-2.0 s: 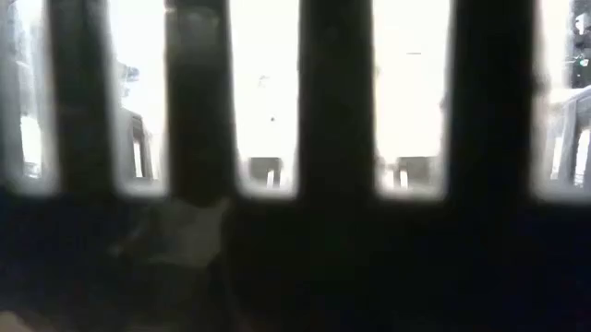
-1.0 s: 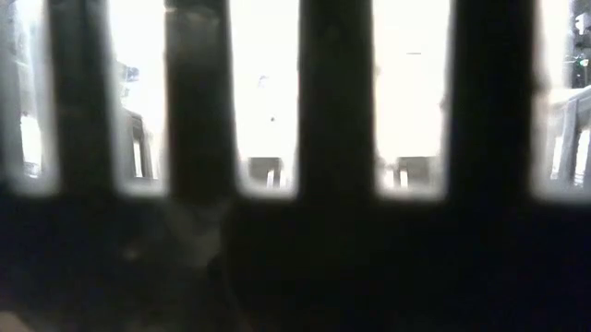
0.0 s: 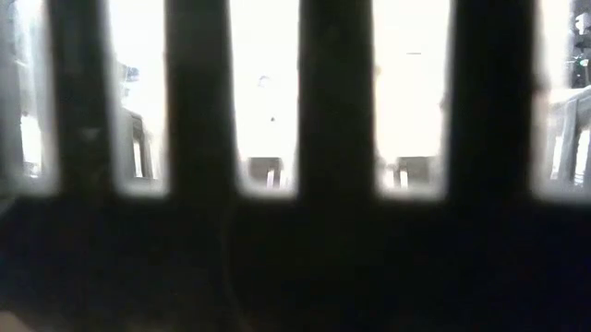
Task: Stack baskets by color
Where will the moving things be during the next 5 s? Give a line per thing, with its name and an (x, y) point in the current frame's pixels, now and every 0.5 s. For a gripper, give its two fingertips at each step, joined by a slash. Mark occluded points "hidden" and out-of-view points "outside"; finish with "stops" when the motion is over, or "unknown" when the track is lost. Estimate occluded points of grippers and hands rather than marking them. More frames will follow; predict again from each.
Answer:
right gripper: outside outside outside outside outside (537, 60)/(550, 63) (503, 38)/(518, 42) (435, 17)/(452, 21) (433, 30)/(448, 34) (436, 48)/(450, 53) (423, 76)/(439, 78)

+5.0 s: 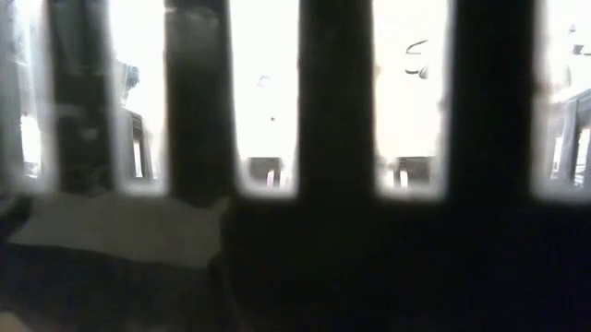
right gripper: (423, 76)/(439, 78) (418, 97)/(439, 100) (443, 92)/(476, 92) (450, 36)/(492, 30) outside outside outside outside outside outside outside

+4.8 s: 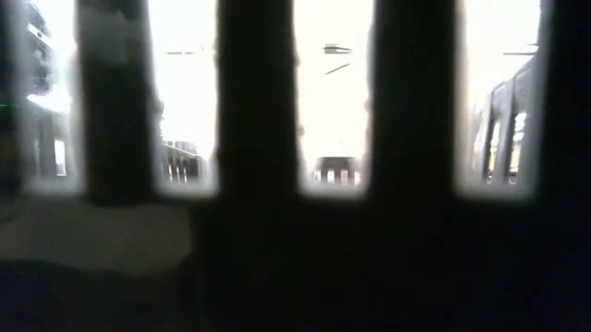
right gripper: outside outside outside outside outside (327, 57)/(388, 55) (327, 64)/(388, 61) (324, 42)/(388, 37) (381, 30)/(439, 20) (437, 35)/(484, 26) (445, 60)/(481, 62)

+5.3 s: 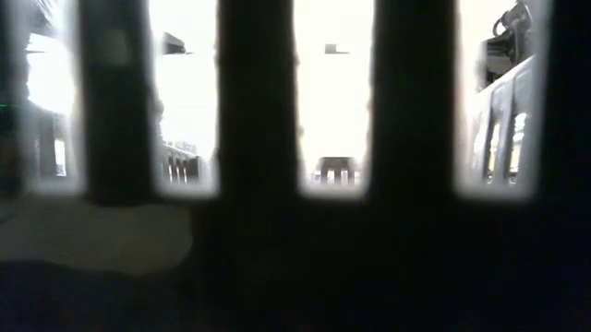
left gripper: (185, 48)/(139, 55) (184, 83)/(141, 86) (184, 113)/(146, 113) (194, 125)/(161, 125) (213, 130)/(178, 130) (217, 130)/(190, 130) (215, 113)/(193, 112) (214, 97)/(196, 93) (214, 80)/(200, 75) (218, 69)/(206, 65) (221, 69)/(208, 65)

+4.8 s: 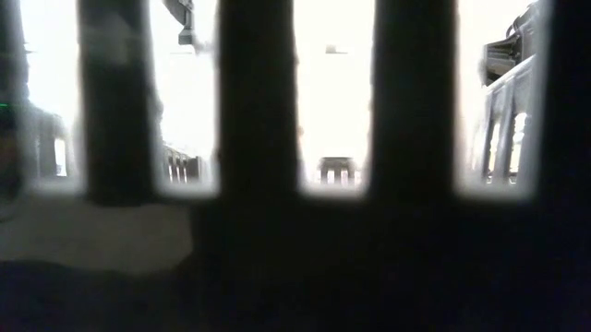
left gripper: (220, 69)/(208, 65) (222, 69)/(208, 65) (224, 69)/(211, 65) (227, 69)/(215, 65) (230, 68)/(218, 63) (234, 65)/(221, 60) (238, 62)/(224, 57) (240, 58)/(226, 53) (240, 55)/(226, 51) (243, 44)/(226, 42) (246, 37)/(226, 37)

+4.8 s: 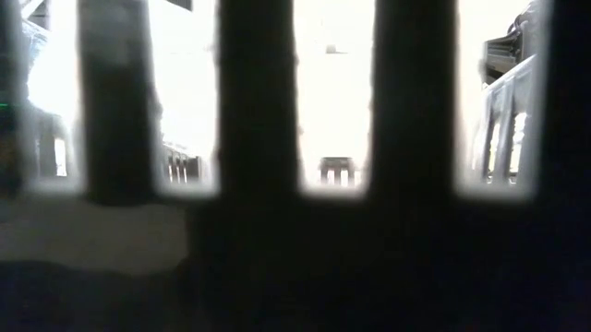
left gripper: (245, 37)/(226, 37) (247, 37)/(226, 37) (249, 37)/(226, 37) outside outside (226, 18)/(196, 15) outside outside outside outside outside

